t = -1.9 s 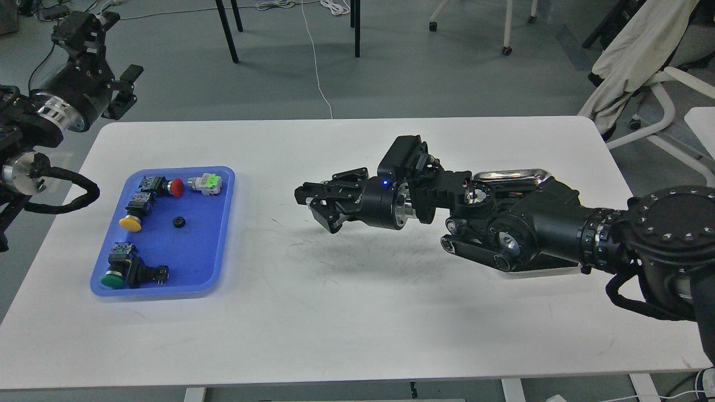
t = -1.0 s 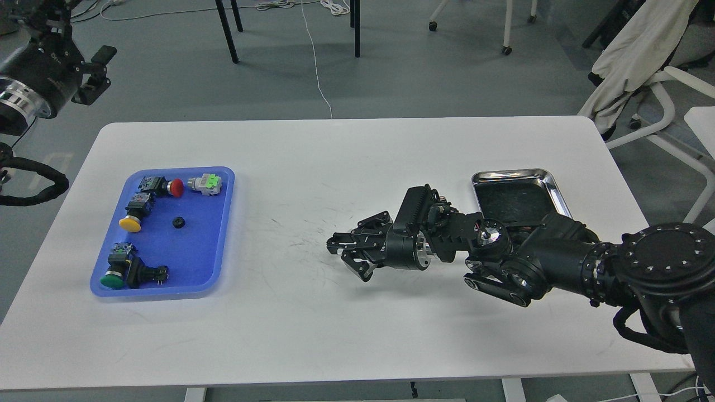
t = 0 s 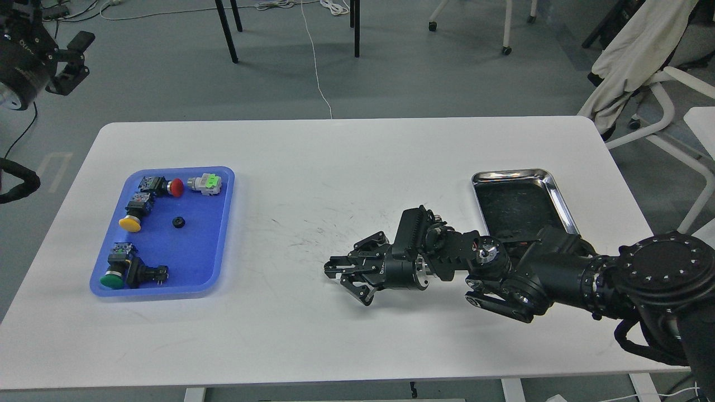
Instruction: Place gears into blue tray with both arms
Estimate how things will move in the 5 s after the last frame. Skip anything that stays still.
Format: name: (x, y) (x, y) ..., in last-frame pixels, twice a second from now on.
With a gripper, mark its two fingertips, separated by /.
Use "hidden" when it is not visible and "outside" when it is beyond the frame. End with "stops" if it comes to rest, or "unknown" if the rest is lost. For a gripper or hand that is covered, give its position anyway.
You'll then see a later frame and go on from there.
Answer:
robot's left gripper: outside/(87, 31) outside/(80, 30) outside/(78, 33) (100, 4)/(120, 55) (198, 88)/(197, 124) (260, 177)/(245, 195) (304, 245)/(284, 242) (331, 282)/(311, 270) (337, 277)/(317, 262) (312, 285)/(296, 256) (326, 290)/(313, 257)
robot's right gripper: (332, 272)/(333, 270) (330, 289)/(342, 260) (321, 178)/(347, 157) (358, 24)/(390, 35) outside/(512, 11) (535, 59)/(541, 97) (548, 85)/(554, 123) (519, 40)/(524, 81) (519, 41)/(525, 81) (518, 44)/(525, 83) (518, 48)/(526, 86)

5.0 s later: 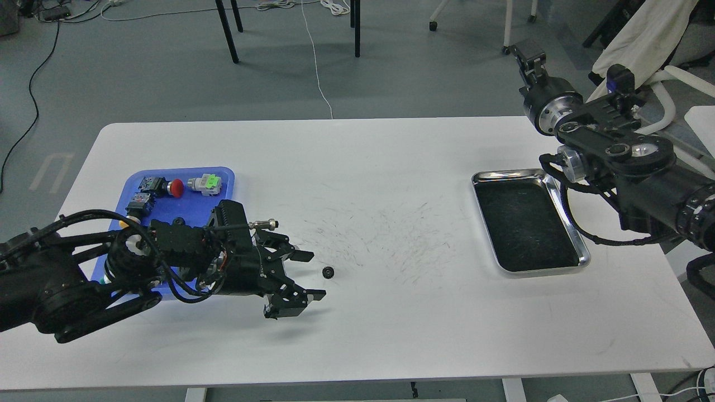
small black gear: (328, 272) (328, 272) (328, 272) (328, 272) (328, 272) (328, 272) (328, 272) (305, 257) (233, 238) (187, 238) (178, 240)
robot's left gripper: (325, 291)/(313, 257) (331, 297)/(321, 263) (332, 286)/(323, 260) (334, 282)/(326, 261) (338, 280)/(331, 260) (337, 279)/(331, 263) (334, 282)/(330, 272) (320, 274)/(319, 270) (235, 225)/(234, 222) (190, 244)/(188, 241) (187, 242)/(182, 237)
robot's right gripper: (518, 48)/(526, 86) (512, 56)/(521, 94) (515, 57)/(524, 94) (515, 57)/(525, 94) (515, 61)/(525, 97) (514, 68)/(525, 104) (513, 72)/(524, 107) (518, 77)/(529, 112) (510, 78)/(522, 113) (501, 80)/(513, 114) (498, 84)/(511, 118)

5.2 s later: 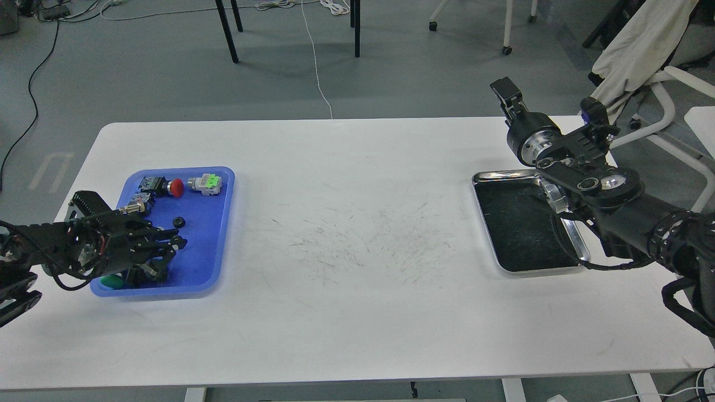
robot's left gripper: (187, 243)/(180, 235) (188, 243)/(176, 230) (173, 181)/(152, 172) (150, 64)/(135, 78) (179, 10)/(186, 40) (209, 9)/(223, 42) (219, 19)/(237, 55) (233, 19)/(255, 57) (221, 18)/(246, 61) (233, 43)/(255, 85) (226, 45)/(249, 90)
robot's right gripper: (498, 85)/(511, 118) (498, 88)/(512, 121) (496, 86)/(509, 119) (503, 75)/(514, 109) (529, 22)/(531, 64) (545, 5)/(538, 52) (566, 10)/(549, 58) (591, 21)/(566, 69) (604, 18)/(576, 65) (610, 15)/(581, 63) (608, 24)/(578, 70)

